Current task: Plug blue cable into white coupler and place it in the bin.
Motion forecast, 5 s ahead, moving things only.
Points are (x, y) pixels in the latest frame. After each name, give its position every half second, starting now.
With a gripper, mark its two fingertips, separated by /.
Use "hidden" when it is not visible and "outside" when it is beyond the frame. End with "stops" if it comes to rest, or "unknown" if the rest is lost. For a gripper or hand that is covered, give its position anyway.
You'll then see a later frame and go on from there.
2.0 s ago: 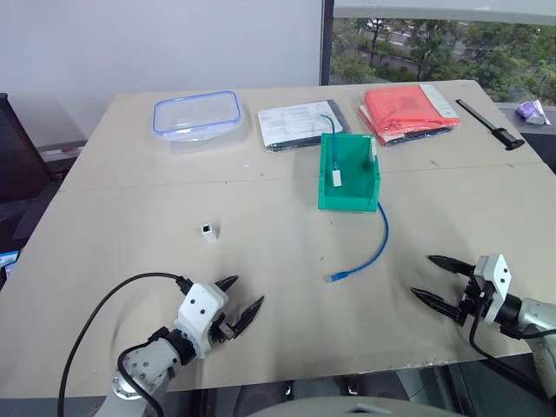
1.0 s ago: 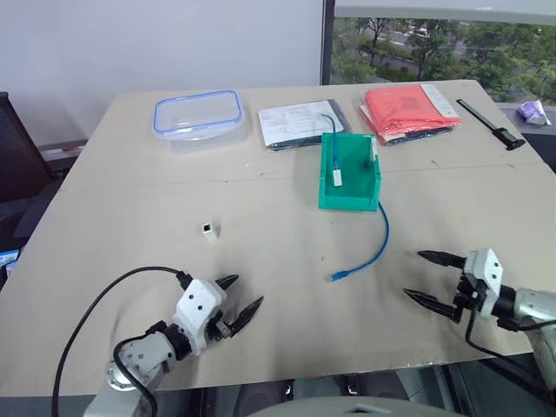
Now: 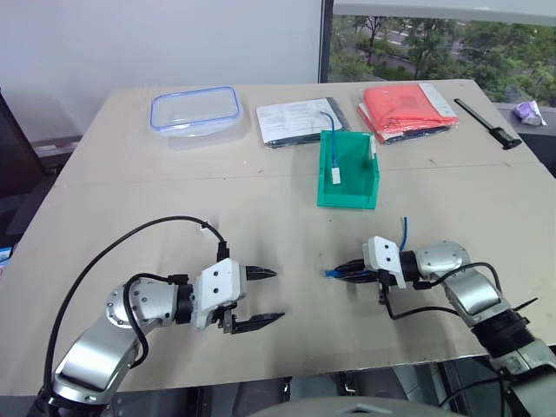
blue network cable: (377, 261) (364, 237) (365, 239) (387, 222) (399, 212) (392, 219) (394, 219) (394, 219) (397, 222) (404, 222) (418, 212)
left gripper: (277, 274)/(285, 314) (273, 253)/(282, 288) (304, 236)/(308, 267) (310, 246)/(312, 248) (325, 241)/(327, 244) (343, 235)/(345, 238) (339, 229)/(341, 246) (354, 220)/(360, 246) (357, 230)/(359, 235) (369, 231)/(371, 236) (385, 224)/(386, 227)
right gripper: (334, 269)/(334, 276) (324, 229)/(320, 253) (367, 235)/(353, 275) (379, 244)/(362, 281) (380, 248)/(363, 284) (381, 250)/(365, 286) (394, 250)/(374, 284) (394, 245)/(374, 279) (405, 235)/(381, 264) (393, 240)/(375, 262) (388, 208)/(384, 216)

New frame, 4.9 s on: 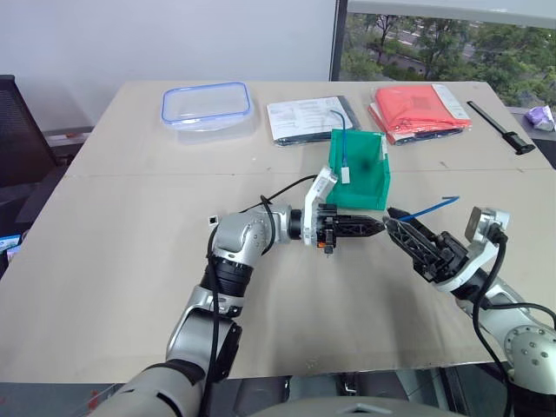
blue network cable: (416, 214) (427, 206) (431, 186) (415, 175) (410, 174) (402, 171) (377, 141) (386, 162) (383, 177) (393, 190) (385, 196)
white coupler: (211, 228) (211, 228) hidden (215, 225) (215, 225) (231, 217) (295, 186) (325, 212) (331, 223) (332, 233) (329, 242)
left gripper: (384, 224)/(385, 228) (388, 222)/(390, 224) (329, 177)/(346, 194) (227, 205)/(255, 212) (210, 221)/(232, 222) (229, 212)/(239, 213) (293, 182)/(302, 187) (324, 207)/(334, 212) (331, 218)/(341, 224) (333, 227)/(341, 235) (328, 235)/(338, 244)
right gripper: (387, 208)/(383, 218) (389, 206)/(386, 208) (394, 185)/(391, 188) (379, 176)/(376, 179) (373, 176)/(370, 180) (361, 179)/(357, 183) (323, 169)/(318, 176) (335, 188)/(329, 195) (338, 203)/(333, 208) (341, 212)/(334, 217) (331, 222)/(326, 228)

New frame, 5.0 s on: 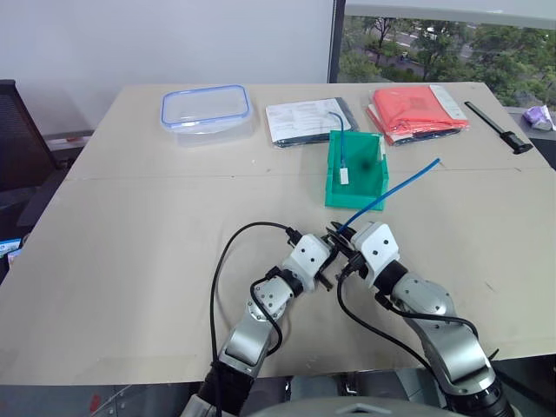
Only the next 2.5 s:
blue network cable: (385, 196) (387, 208) (387, 208) (381, 177) (376, 146) (377, 116)
white coupler: (329, 242) (329, 242) (330, 242) (331, 225) (332, 208) (342, 182)
left gripper: (328, 235)/(338, 244) (328, 236)/(337, 245) (328, 236)/(338, 244) (313, 222)/(329, 233) (297, 208)/(320, 222) (289, 191)/(316, 208)
right gripper: (331, 222)/(326, 228) (332, 227)/(327, 232) (334, 228)/(328, 233) (333, 206)/(329, 211) (333, 183)/(329, 189) (341, 154)/(338, 158)

